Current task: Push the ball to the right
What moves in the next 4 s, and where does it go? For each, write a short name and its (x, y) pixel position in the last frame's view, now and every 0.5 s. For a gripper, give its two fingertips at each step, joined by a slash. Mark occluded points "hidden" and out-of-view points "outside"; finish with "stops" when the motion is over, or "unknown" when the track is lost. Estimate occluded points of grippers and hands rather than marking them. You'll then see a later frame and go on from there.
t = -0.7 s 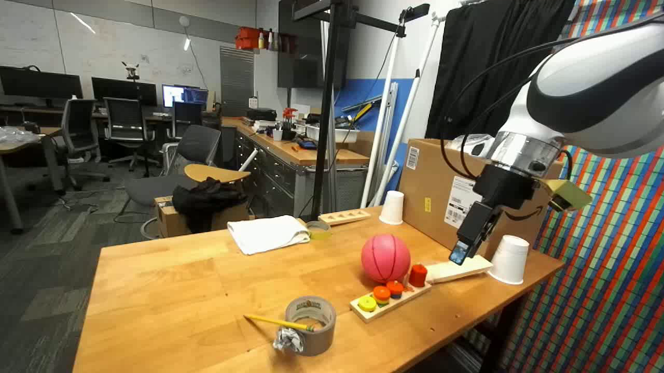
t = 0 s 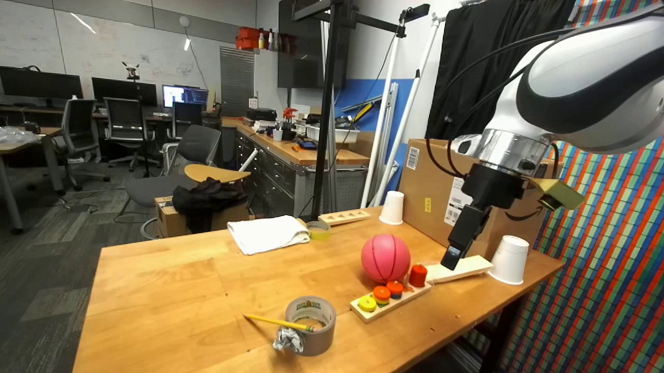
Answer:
pink mini basketball: (386, 259) (386, 259) (386, 259) (386, 259) (386, 259) (389, 256) (409, 242) (426, 236) (427, 237)
gripper: (458, 256)/(448, 267) (431, 260)/(419, 281) (386, 253)/(368, 275) (344, 261)/(322, 283) (341, 276)/(320, 295) (363, 278)/(344, 293) (408, 205)/(393, 218) (436, 159)/(422, 175) (438, 170)/(425, 187)

